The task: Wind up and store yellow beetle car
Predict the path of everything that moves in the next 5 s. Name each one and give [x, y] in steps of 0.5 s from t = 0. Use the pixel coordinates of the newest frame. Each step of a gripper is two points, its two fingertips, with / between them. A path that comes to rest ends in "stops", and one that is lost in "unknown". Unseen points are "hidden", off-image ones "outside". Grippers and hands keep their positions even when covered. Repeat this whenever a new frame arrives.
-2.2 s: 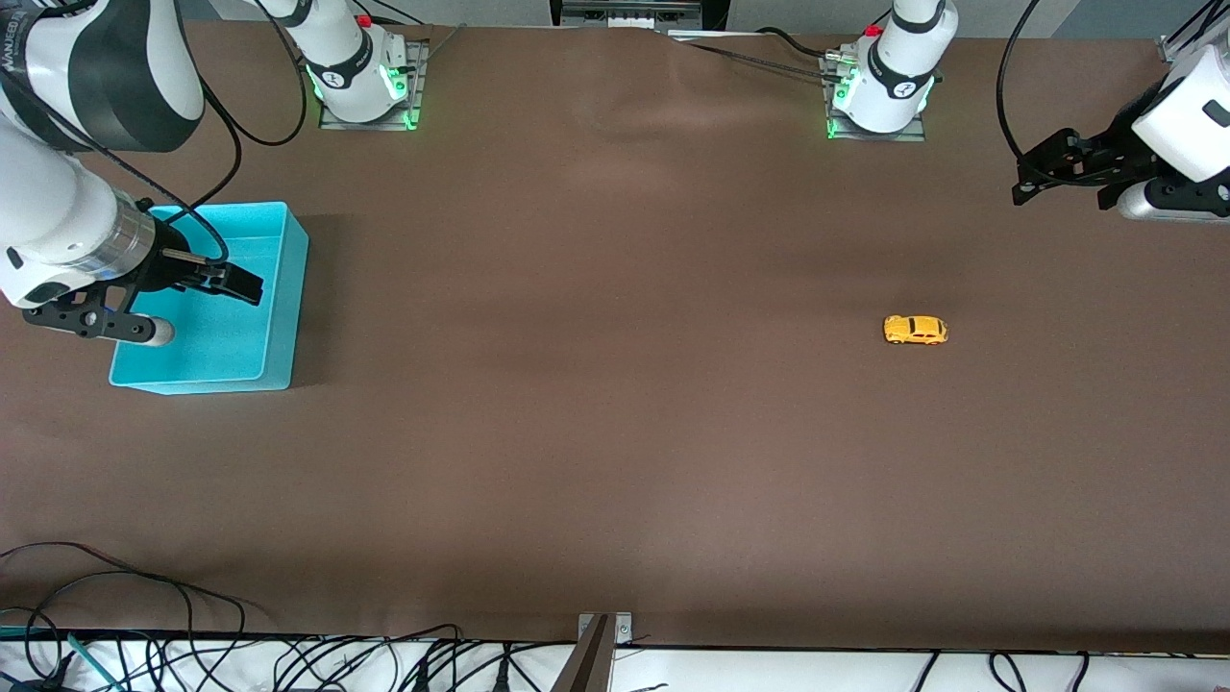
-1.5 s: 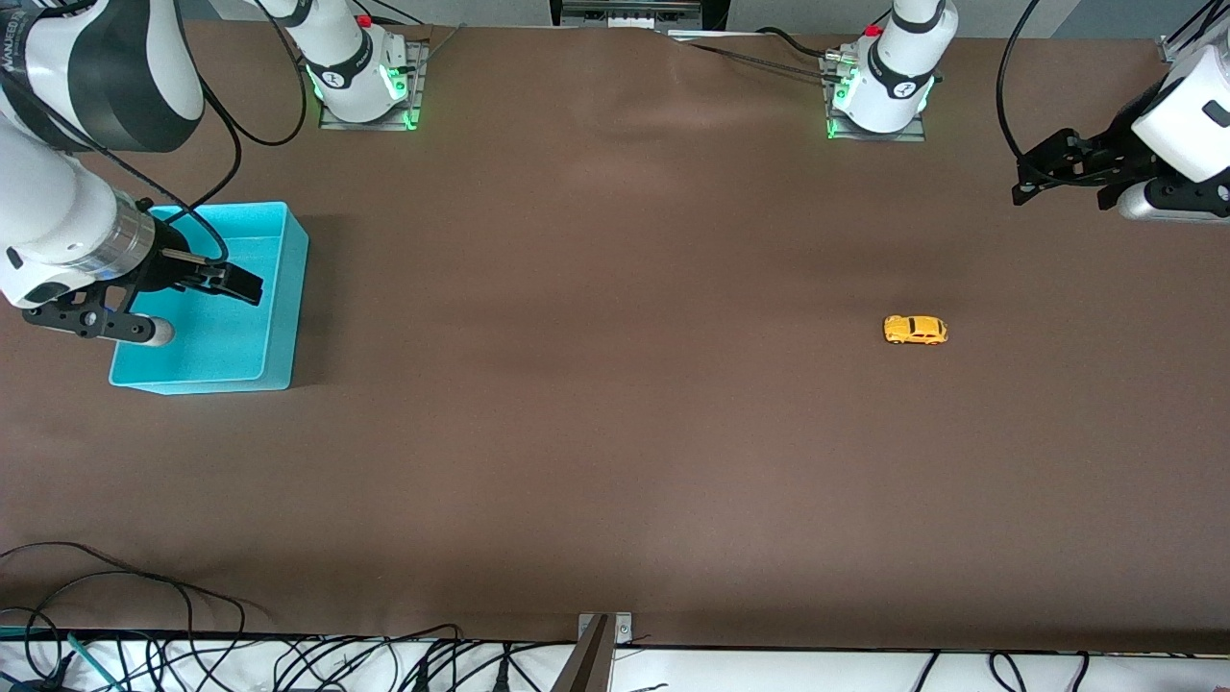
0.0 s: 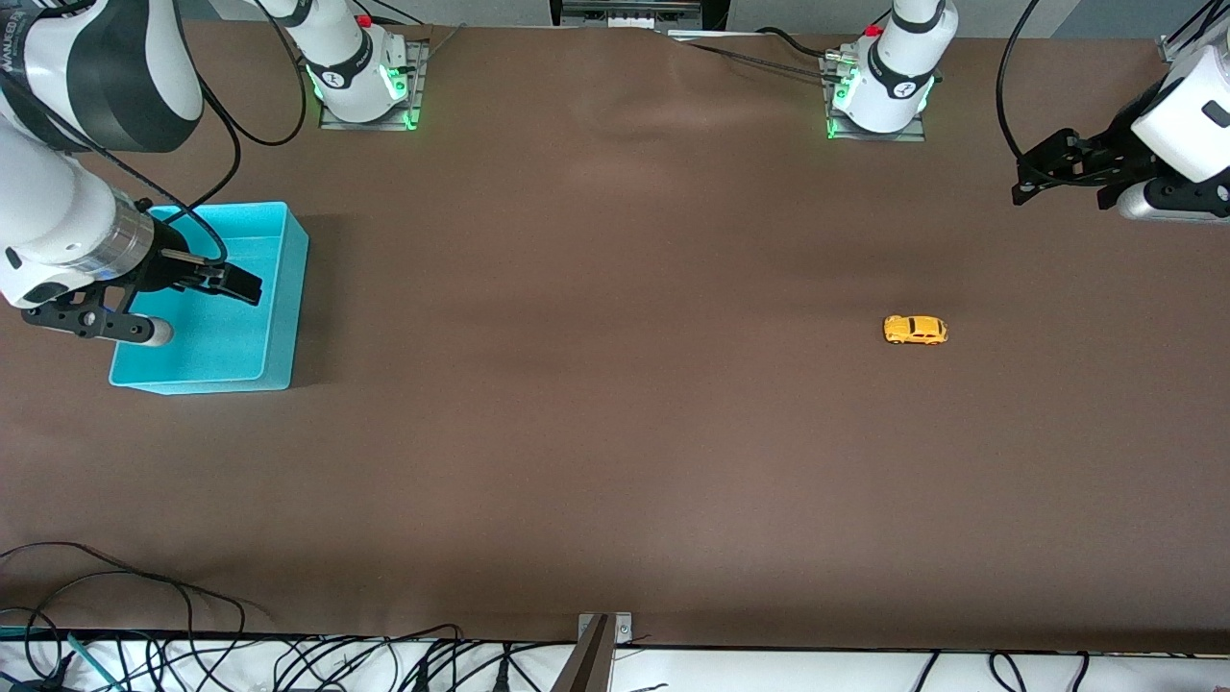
robot's left gripper: [1019, 195]/[1096, 201] [1018, 195]/[1095, 201] [1017, 195]/[1094, 201] [1017, 209]/[1093, 212] [1019, 223]/[1092, 225] [988, 266]/[1054, 267] [961, 298]/[1020, 296] [933, 305]/[987, 303] [917, 300]/[969, 313] [920, 291]/[958, 329] [927, 300]/[939, 348]
robot's right gripper: [187, 285]/[254, 297] [186, 284]/[253, 297] [186, 284]/[252, 296] [187, 284]/[254, 296] [185, 284]/[251, 297] [174, 285]/[240, 298] [160, 284]/[228, 299] [172, 285]/[237, 298] [150, 283]/[217, 297] [170, 270]/[237, 282] [177, 277]/[245, 285]

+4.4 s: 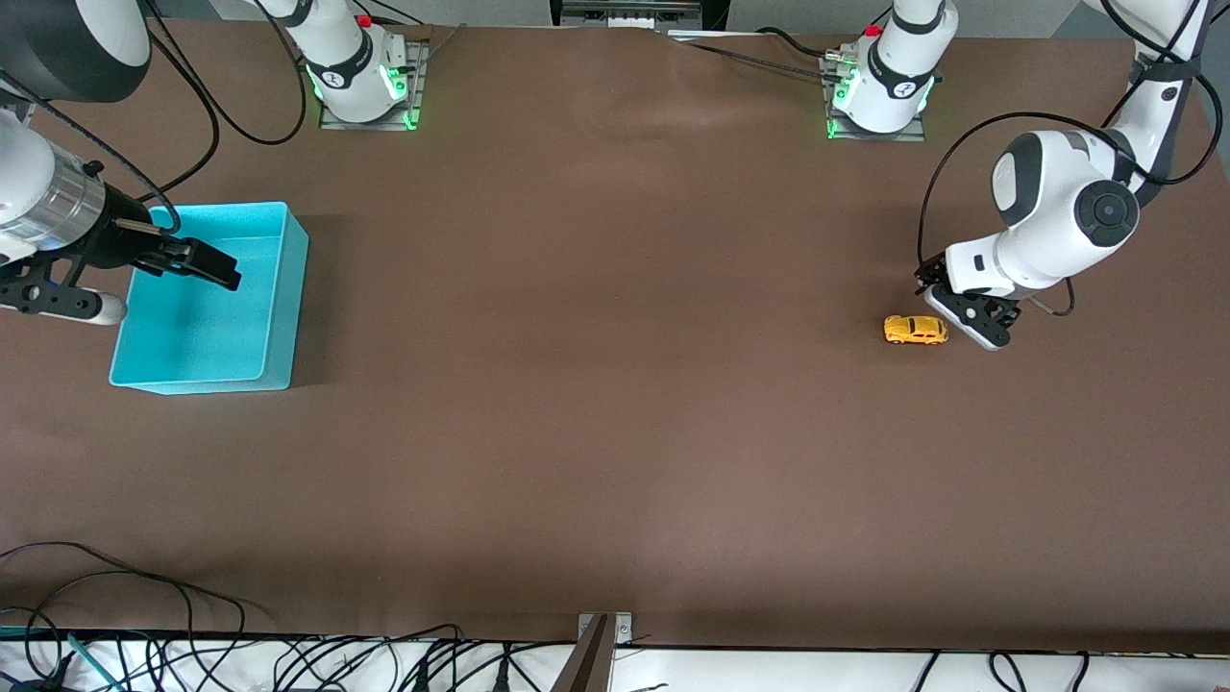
yellow beetle toy car: [915, 331] [915, 331] [915, 331] [915, 331] [919, 332] [927, 335] [936, 337] [961, 341] [1002, 344] [1027, 346] [1028, 346]
robot's left gripper: [919, 291]/[961, 324] [926, 298]/[943, 345] [925, 304]/[930, 351] [921, 309]/[926, 355] [921, 323]/[924, 349] [922, 327]/[923, 348] [932, 327]/[933, 349] [970, 332]/[971, 354] [1018, 337]/[1020, 359] [1033, 338]/[1035, 360] [1033, 338]/[1035, 361]

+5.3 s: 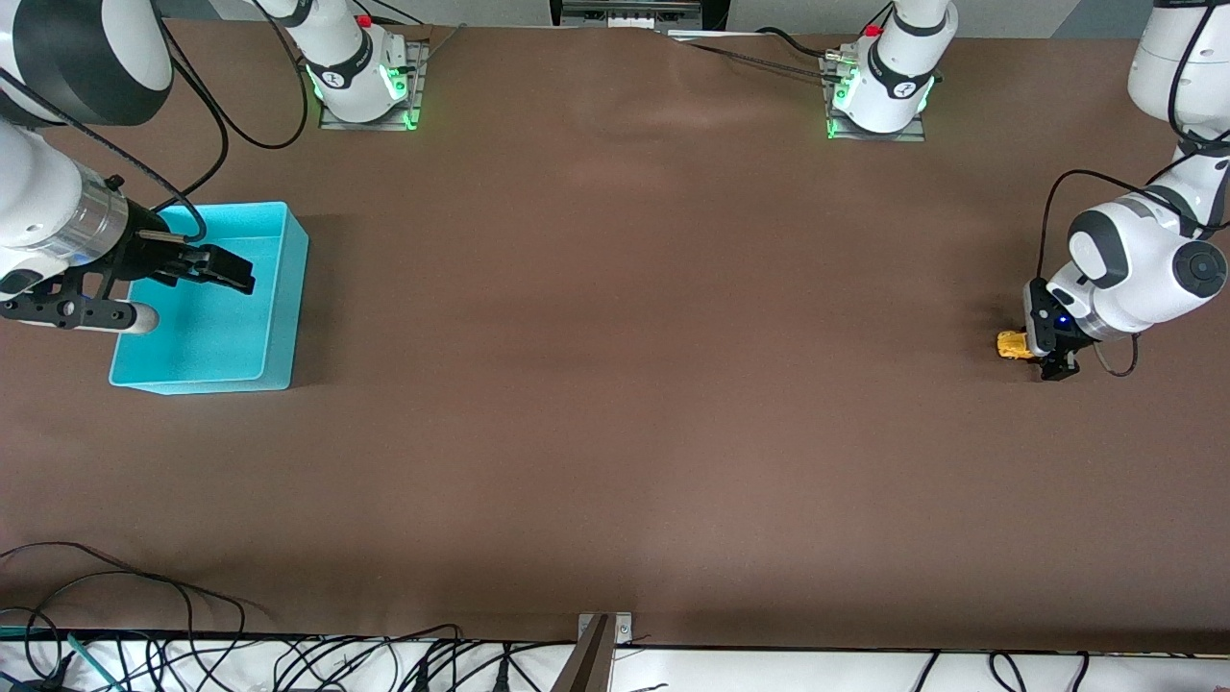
yellow beetle toy car: [1028, 346] [941, 345] [758, 343] [476, 354] [369, 366] [336, 369] [336, 369] [336, 369] [336, 369] [336, 369] [321, 360]
robot's left gripper: [1023, 333]/[1027, 364] [1024, 326]/[1029, 371] [1031, 331]/[1039, 376] [1060, 336]/[1072, 384] [1069, 338]/[1082, 387] [1080, 334]/[1094, 384] [1078, 309]/[1099, 361] [1070, 254]/[1118, 308] [1081, 205]/[1149, 252] [1058, 188]/[1132, 223] [1022, 206]/[1099, 229]
robot's right gripper: [179, 279]/[247, 286] [179, 279]/[247, 286] [179, 279]/[248, 286] [179, 279]/[248, 286] [179, 279]/[248, 286] [190, 293]/[259, 283] [245, 360]/[295, 318] [300, 395]/[315, 341] [320, 404]/[325, 353] [329, 399]/[335, 350] [340, 387]/[341, 363]

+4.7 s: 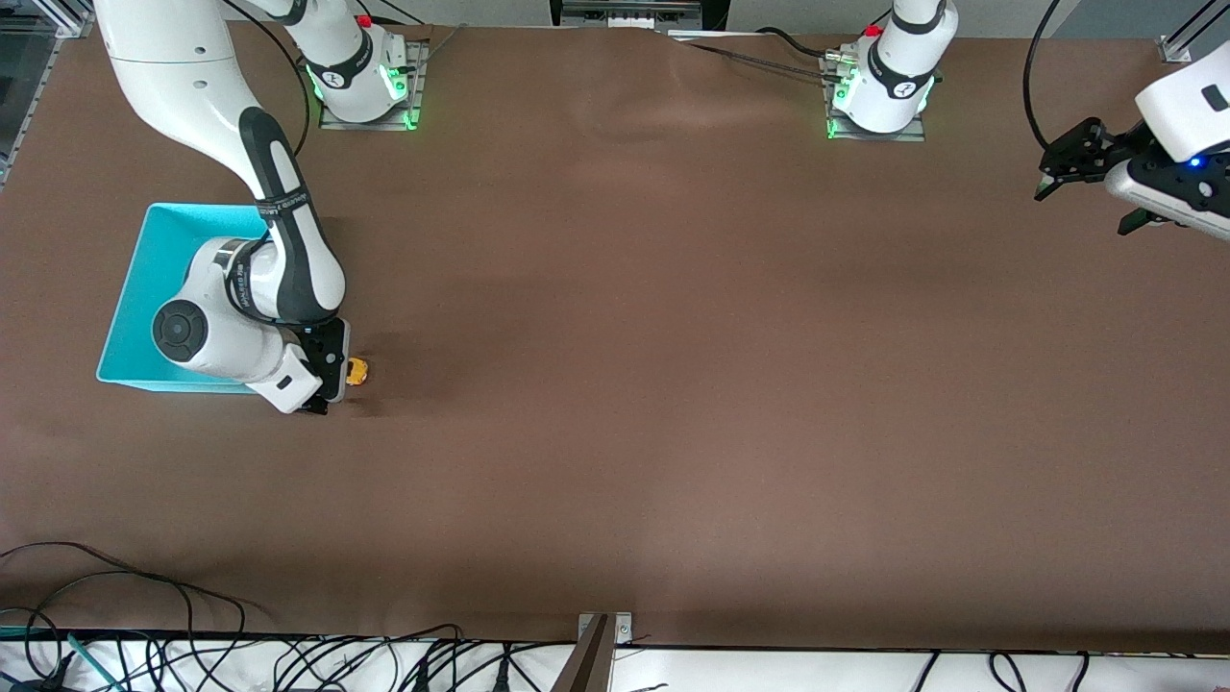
yellow beetle toy car: [336, 369] [311, 354] [285, 339] [263, 323] [246, 308] [228, 292] stops
robot's left gripper: [1042, 194]/[1117, 226] [1017, 208]/[1095, 226] stops
robot's right gripper: [336, 397]/[340, 351] [341, 387]/[343, 365] [333, 358]/[340, 333] [212, 324]/[226, 302] [229, 310]/[243, 292] [221, 299]/[235, 282] [220, 299]/[234, 283] [196, 315]/[225, 284] [152, 321]/[200, 294] [119, 308]/[186, 296] [118, 257]/[189, 256]

